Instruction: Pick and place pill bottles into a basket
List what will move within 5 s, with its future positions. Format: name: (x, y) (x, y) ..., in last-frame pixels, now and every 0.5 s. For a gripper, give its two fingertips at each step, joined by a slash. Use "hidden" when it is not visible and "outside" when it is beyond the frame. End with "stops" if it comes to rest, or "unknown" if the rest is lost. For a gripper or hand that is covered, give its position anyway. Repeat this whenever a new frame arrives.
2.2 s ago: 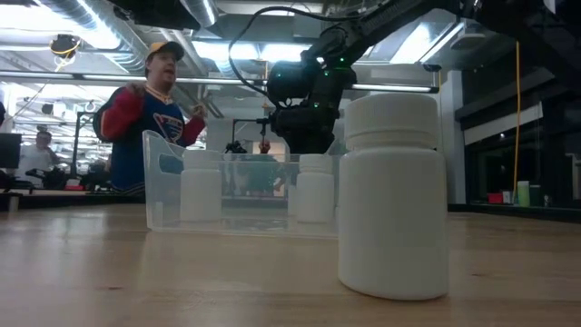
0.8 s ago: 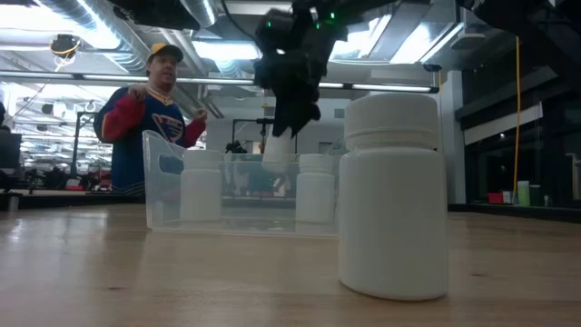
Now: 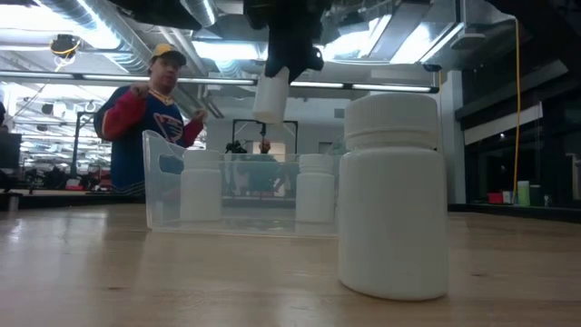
white pill bottle: (271, 94) (275, 88) (257, 78) (251, 124) (252, 163) (248, 171) (246, 177) (248, 184) stops
robot's right gripper: (269, 80)/(276, 91) (274, 74)/(278, 84) (257, 62)/(262, 74) (246, 116)/(254, 124) (249, 153)/(257, 157) (243, 162)/(251, 165) (241, 163)/(249, 166) (243, 170)/(252, 173) (238, 165)/(256, 173) (254, 86)/(272, 99) (287, 5)/(307, 16)

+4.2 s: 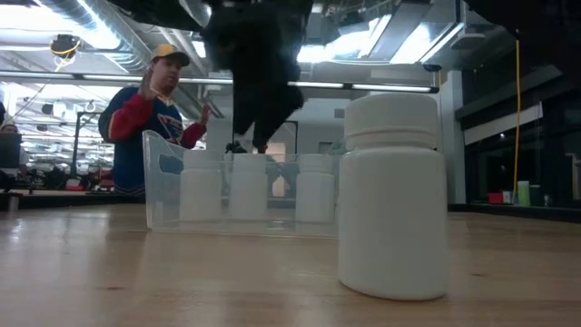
robot's left gripper: (187, 27)/(199, 29) (188, 22)/(199, 25) (178, 0)/outside outside outside outside (67, 28)/outside (61, 45)/outside (33, 70)/outside outside (0, 91)/outside
robot's right gripper: (238, 138)/(256, 150) (262, 46)/(282, 60) (308, 3)/(327, 10) (318, 23)/(329, 21) outside outside/(367, 1) outside/(367, 1) outside/(361, 2) outside/(360, 2) outside outside

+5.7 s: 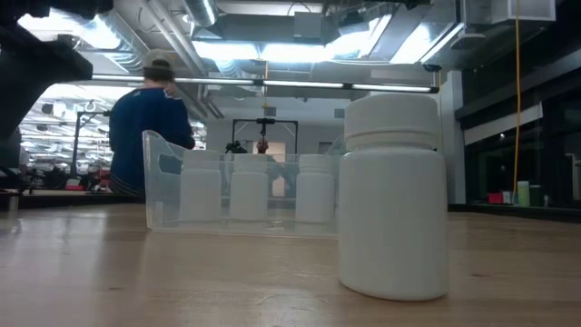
white pill bottle: hidden hidden hidden hidden hidden (52, 87) (126, 80) (200, 74) (228, 94) (201, 127) (192, 141)
robot's left gripper: outside (1, 165)/outside outside outside outside (90, 84)/(59, 66) (164, 66)/(145, 51) (206, 70)/(193, 56) (240, 85)/(228, 72) (210, 122)/(194, 113) (198, 140)/(181, 131)
robot's right gripper: outside outside outside/(361, 0) outside/(361, 2) outside/(361, 2) outside/(360, 6) outside/(368, 15) outside/(387, 14) outside/(392, 18) stops

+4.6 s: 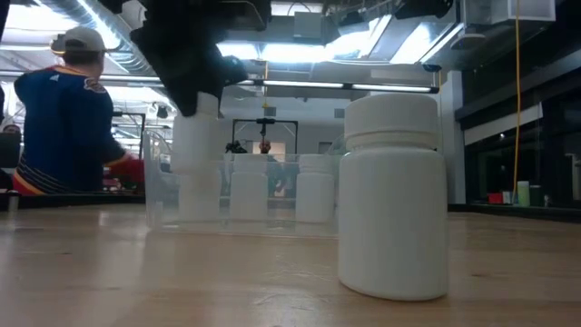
white pill bottle: (194, 134) (191, 143) (188, 149) (186, 150) (182, 162) (178, 175) (175, 184) stops
robot's left gripper: (207, 125)/(191, 116) (199, 140)/(182, 130) (202, 140)/(183, 130) (201, 140)/(182, 128) (202, 141)/(176, 125) (214, 134)/(189, 119) (245, 46)/(237, 34) outside (143, 30)/(146, 16) (148, 30)/(146, 18) (147, 28)/(141, 16)
robot's right gripper: outside/(395, 18) outside/(394, 18) outside/(394, 18) outside/(394, 18) outside/(394, 18) outside/(394, 18) outside/(392, 15) outside outside outside/(483, 13) outside/(553, 12)

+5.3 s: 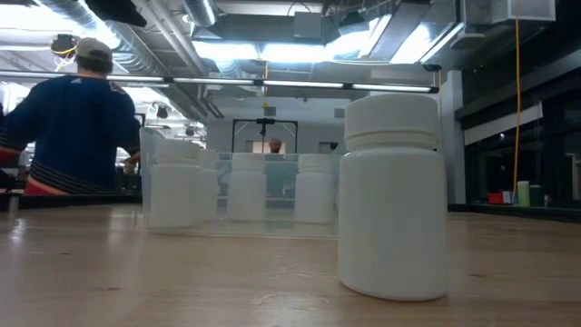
white pill bottle: hidden hidden hidden hidden hidden hidden hidden hidden (506, 114) (415, 83) (338, 59)
robot's left gripper: (146, 26)/(136, 13) (146, 25)/(135, 13) (146, 26)/(136, 12) (146, 26)/(136, 12) (146, 26)/(136, 12) (146, 26)/(136, 12) (146, 25)/(136, 13) (142, 22)/(128, 2) (146, 27)/(137, 11) stops
robot's right gripper: outside/(576, 28) outside outside outside outside outside outside outside (494, 71)/(504, 83) (390, 40)/(400, 54) (340, 44)/(349, 59)

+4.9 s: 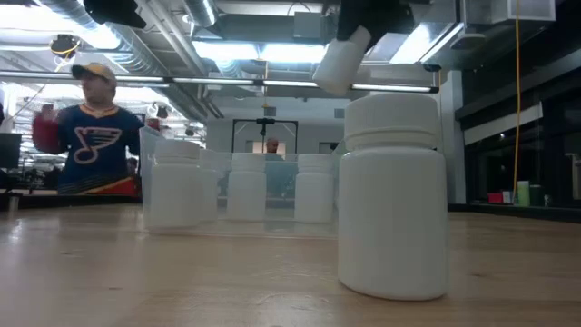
white pill bottle: (342, 59) (319, 58) (293, 64) (293, 75) (291, 114) (292, 148) (298, 169) (302, 186) stops
robot's right gripper: (342, 44)/(352, 58) (319, 41)/(329, 59) (291, 47)/(300, 62) (292, 57)/(303, 71) (290, 98)/(300, 108) (289, 132)/(298, 140) (300, 166)/(307, 168) (300, 167)/(312, 171) (301, 140)/(314, 152) (319, 102)/(332, 117) (309, 23)/(323, 41)

